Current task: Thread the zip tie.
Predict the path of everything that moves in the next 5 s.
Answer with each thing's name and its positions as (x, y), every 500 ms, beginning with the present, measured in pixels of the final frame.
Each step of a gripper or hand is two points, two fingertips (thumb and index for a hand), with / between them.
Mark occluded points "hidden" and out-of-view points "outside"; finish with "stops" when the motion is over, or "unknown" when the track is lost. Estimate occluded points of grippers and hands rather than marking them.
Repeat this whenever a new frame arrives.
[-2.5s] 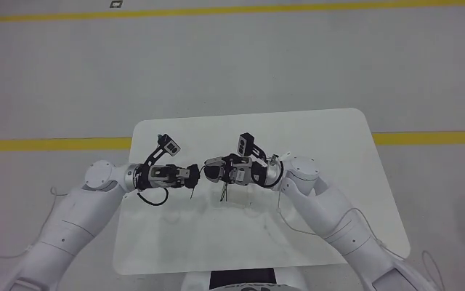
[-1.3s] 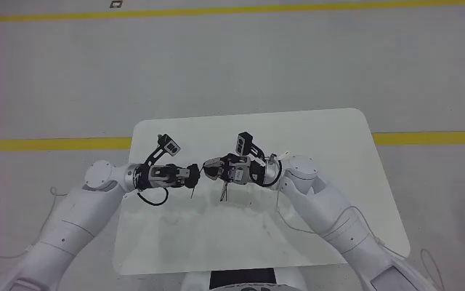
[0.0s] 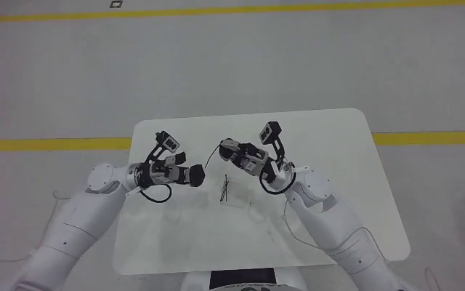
robot's left gripper: (205, 176)/(182, 156) (206, 166)/(184, 146) (212, 160)/(195, 142) (215, 157)/(198, 139) (218, 159)/(201, 141) (218, 153)/(207, 141) stops

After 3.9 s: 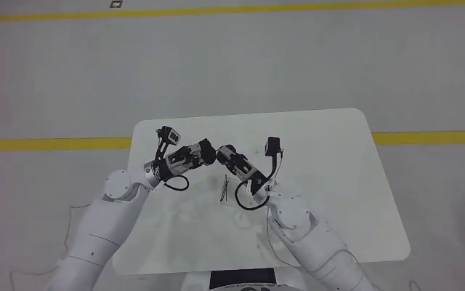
black zip tie: (209, 153) (209, 154) (209, 154) (210, 155) (211, 155) (211, 154) (208, 160) (204, 170) (200, 179) (198, 184) (199, 186)
robot's left gripper: (215, 151)/(207, 142) (214, 151)/(208, 142) (215, 151)/(209, 143) (215, 152)/(211, 146) (216, 153)/(213, 148) (216, 152)/(216, 152) (210, 155)/(210, 154) (212, 165)/(212, 165) (205, 180)/(205, 180) (204, 184)/(204, 183) (204, 186)/(204, 186)
robot's right gripper: (220, 147)/(220, 148) (219, 148)/(219, 149) (218, 149)/(218, 149) (220, 148)/(220, 149) (222, 147)/(222, 148) (222, 148)/(222, 148) (227, 146)/(226, 157) (225, 154)/(223, 170) (219, 175)/(214, 193) (226, 170)/(216, 191) (224, 171)/(215, 189)

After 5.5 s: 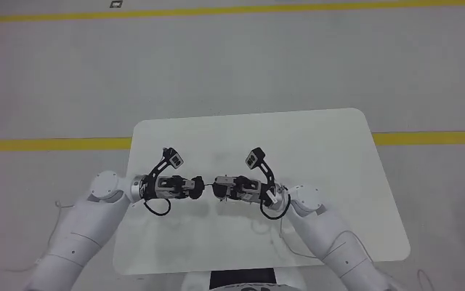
black zip tie: (199, 186) (199, 186) (200, 186) (203, 185) (209, 181) (211, 177) (210, 174) (207, 178) (206, 182) (205, 184) (202, 186)
robot's left gripper: (204, 186)/(204, 186) (204, 186)/(204, 186) (204, 186)/(204, 186) (204, 186)/(204, 186) (206, 192)/(198, 174) (205, 193)/(196, 173) (209, 194)/(200, 174) (211, 195)/(203, 175) (212, 186)/(209, 179) (213, 187)/(211, 182) (212, 186)/(212, 185)
robot's right gripper: (217, 179)/(213, 186) (214, 180)/(212, 184) (213, 182)/(213, 182) (213, 181)/(213, 182) (216, 177)/(216, 177) (218, 175)/(218, 175) (217, 170)/(217, 171) (213, 174)/(213, 174) (214, 178)/(213, 178) (215, 182)/(215, 183) (213, 185)/(213, 185)

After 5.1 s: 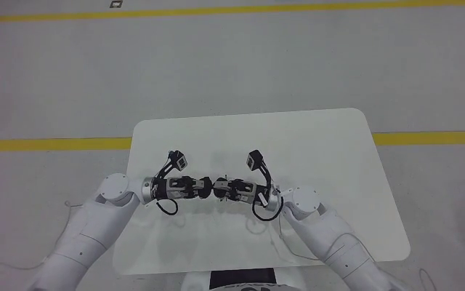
black zip tie: (202, 186) (201, 187) (200, 186) (194, 188) (194, 187) (195, 182) (188, 173) stops
robot's left gripper: (212, 186)/(212, 185) (213, 186)/(212, 186) (211, 186)/(211, 185) (205, 188)/(205, 187) (206, 190)/(206, 190) (207, 181)/(207, 181) (200, 172)/(200, 172) stops
robot's right gripper: (213, 185)/(213, 185) (213, 186)/(213, 186) (216, 178)/(215, 189) (225, 171)/(222, 191) (226, 170)/(222, 190) (226, 169)/(222, 190) (226, 169)/(222, 190) (216, 176)/(226, 192) (208, 186)/(227, 197) (206, 190)/(233, 194) (208, 188)/(238, 191)

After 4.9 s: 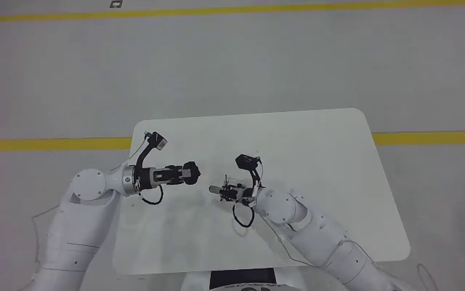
robot's right gripper: (208, 189)/(237, 192) (209, 188)/(239, 190) (209, 189)/(239, 191) (210, 189)/(237, 191) (218, 188)/(234, 189) (221, 189)/(232, 190) (223, 189)/(229, 189) stops

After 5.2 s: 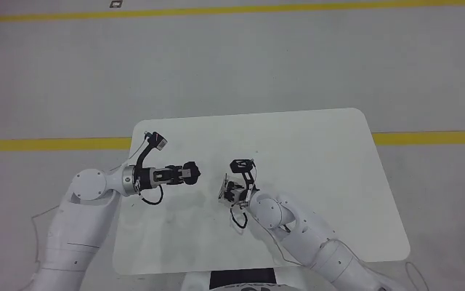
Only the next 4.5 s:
black zip tie: (188, 173) (188, 173) (188, 173) (188, 173) (188, 172) (187, 172) (190, 176) (193, 180) (197, 184) (198, 185)
black zip tie: (225, 186) (225, 188) (224, 188) (225, 186) (227, 179) (229, 172) (228, 168) (227, 167) stops
robot's left gripper: (199, 172)/(199, 172) (199, 172)/(199, 172) (199, 172)/(199, 172) (199, 172)/(199, 172) (199, 172)/(199, 172) (199, 171)/(199, 171) (198, 175)/(198, 175) (202, 176)/(202, 176) (207, 183)/(207, 183) (207, 183)/(207, 183)
robot's right gripper: (220, 190)/(227, 189) (220, 189)/(227, 188) (223, 188)/(223, 188) (223, 185)/(223, 185) (225, 177)/(225, 177) (226, 174)/(226, 174) (230, 166)/(230, 166) (226, 166)/(226, 166) (226, 166)/(226, 166) (221, 167)/(221, 167)

